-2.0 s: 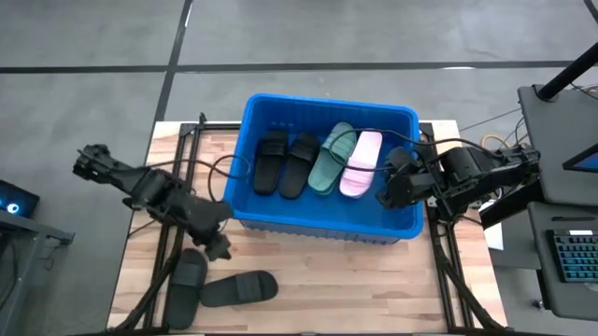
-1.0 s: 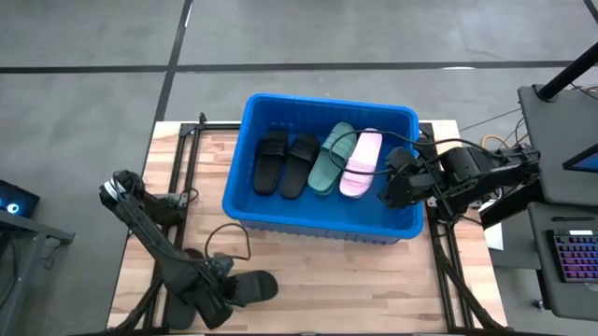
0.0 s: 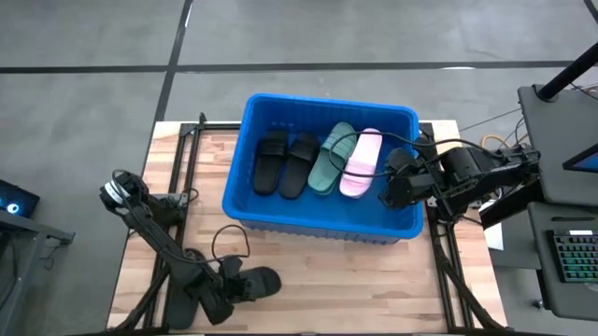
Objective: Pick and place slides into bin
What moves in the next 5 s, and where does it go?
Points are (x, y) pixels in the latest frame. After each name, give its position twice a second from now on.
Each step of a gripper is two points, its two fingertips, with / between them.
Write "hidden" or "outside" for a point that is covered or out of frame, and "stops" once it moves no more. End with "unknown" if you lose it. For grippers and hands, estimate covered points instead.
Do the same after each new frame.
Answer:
dark gray slide: (243, 286) (244, 276) (246, 229) (252, 180) (269, 183) (286, 187) (287, 199) (283, 206) (289, 210) stops
robot's left gripper: (253, 296)/(259, 297) (256, 296)/(256, 296) (248, 234)/(248, 235) (254, 174)/(254, 174) (273, 163)/(273, 163) (297, 182)/(297, 182) (305, 196)/(305, 196) (301, 206)/(301, 206) (295, 208)/(301, 207) (294, 205)/(300, 203) (283, 193)/(283, 191)
robot's right gripper: (384, 169)/(386, 166) (384, 169)/(386, 166) (383, 168)/(385, 165) (388, 135)/(392, 132) (413, 100)/(418, 98) (420, 92)/(425, 90) (420, 92)/(425, 90) (426, 90)/(431, 89) (433, 89)/(438, 87) stops

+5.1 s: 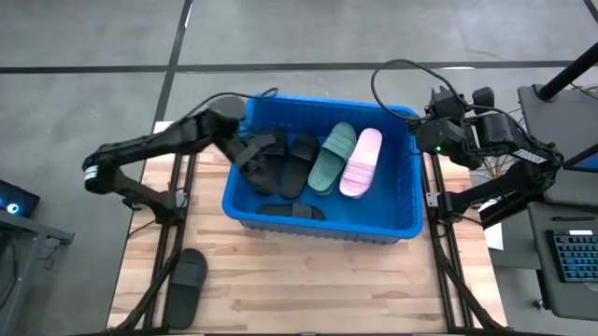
robot's left gripper: (274, 194)/(273, 192) (204, 245)/(197, 248) (189, 256)/(186, 265) (186, 271)/(183, 279) (193, 287)/(191, 295) (196, 299)/(195, 304) (187, 311)/(186, 325) (192, 284)/(193, 300) (187, 284)/(187, 300) (187, 276)/(190, 289) (192, 284)/(192, 284)
robot's right gripper: (433, 89)/(438, 87) (409, 112)/(413, 110) (383, 128)/(386, 126) (370, 141)/(373, 139) (367, 143)/(370, 141) (363, 146)/(366, 143) stops

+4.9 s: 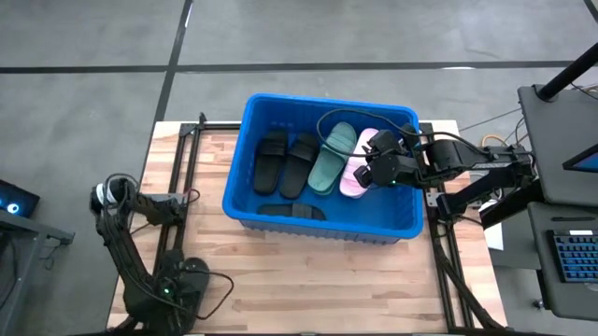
dark gray slide: (187, 296) (195, 292) (215, 269) (227, 271) (240, 273) (252, 274) (267, 266) (280, 258) (280, 257) (278, 256) (278, 251)
robot's left gripper: (189, 284)/(189, 285) (199, 275)/(199, 275) (220, 238)/(220, 238) (220, 234)/(220, 234) (246, 249)/(246, 249) (260, 249)/(260, 249) (277, 243)/(277, 243) (286, 232)/(286, 232) (289, 228)/(289, 228) (289, 220)/(288, 225) (284, 205)/(281, 223)
robot's right gripper: (363, 146)/(366, 144) (360, 151)/(364, 148) (320, 174)/(320, 169) (311, 204)/(308, 189) (292, 240)/(285, 222) (297, 240)/(289, 225) (301, 249)/(293, 235) (303, 248)/(295, 235) (300, 243)/(300, 242) (296, 237)/(296, 236) (297, 232)/(297, 232)

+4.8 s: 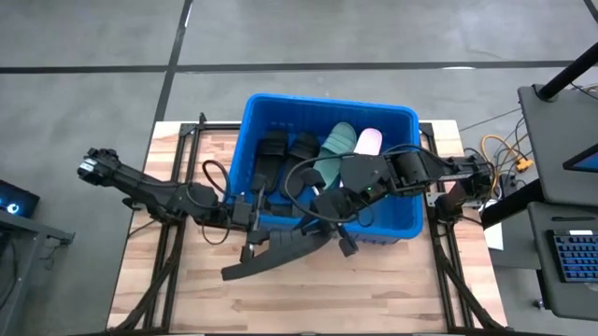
dark gray slide: (278, 253) (279, 247) (283, 226) (299, 190) (315, 175) (315, 172) (328, 184) (348, 195) (363, 198) (365, 201) (365, 205)
robot's left gripper: (288, 211)/(287, 223) (276, 201)/(272, 222) (239, 182)/(235, 202) (216, 169)/(210, 189) (222, 155)/(220, 173) (226, 140)/(230, 156) (228, 135)/(234, 149) (230, 134)/(237, 148) (223, 125)/(232, 136) (227, 126)/(237, 136) (231, 129)/(242, 139)
robot's right gripper: (297, 235)/(297, 235) (297, 229)/(297, 229) (294, 215)/(294, 215) (309, 183)/(309, 183) (330, 167)/(330, 167) (326, 165)/(326, 165) (338, 171)/(338, 171) (362, 186)/(362, 186) (370, 185)/(370, 185) (370, 190)/(370, 190) (368, 196)/(368, 196)

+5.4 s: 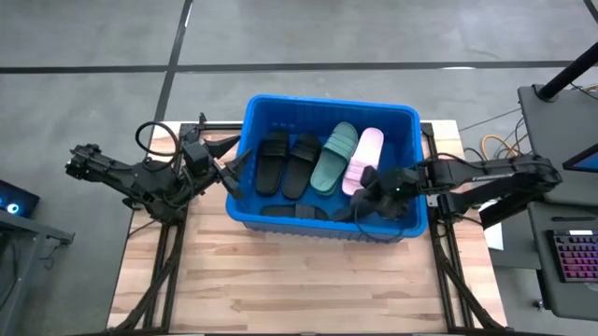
dark gray slide: (294, 212) (294, 212) (294, 212) (294, 212) (294, 212) (289, 211) (285, 210) stops
dark gray slide: (365, 208) (365, 212) (364, 214) (362, 212) (361, 210) (349, 207) (346, 207) (352, 212) (356, 217) stops
robot's right gripper: (363, 198)/(363, 198) (369, 206)/(363, 202) (376, 209)/(367, 203) (371, 206)/(369, 205) (359, 199)/(359, 199) (352, 193)/(352, 193) (350, 188)/(350, 188) (359, 201)/(359, 200) (375, 212)/(368, 205) (375, 209)/(368, 202) (347, 186)/(346, 180)

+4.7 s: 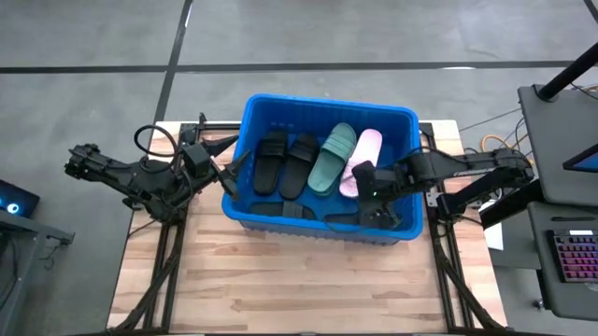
robot's left gripper: (229, 128)/(240, 140) (229, 129)/(240, 141) (229, 128)/(240, 140) (235, 134)/(244, 147) (245, 153)/(245, 153) (244, 137)/(244, 137) (273, 131)/(273, 131) (268, 129)/(268, 129) (258, 146)/(258, 146) (243, 148)/(243, 148) (223, 147)/(223, 147)
robot's right gripper: (364, 206)/(360, 199) (355, 166)/(355, 164) (387, 147)/(387, 147) (399, 142)/(399, 142) (418, 142)/(418, 142) (437, 141)/(437, 141) (439, 146)/(439, 146) (422, 164)/(422, 164) (421, 165)/(421, 165) (408, 165)/(408, 165) (404, 158)/(404, 158)

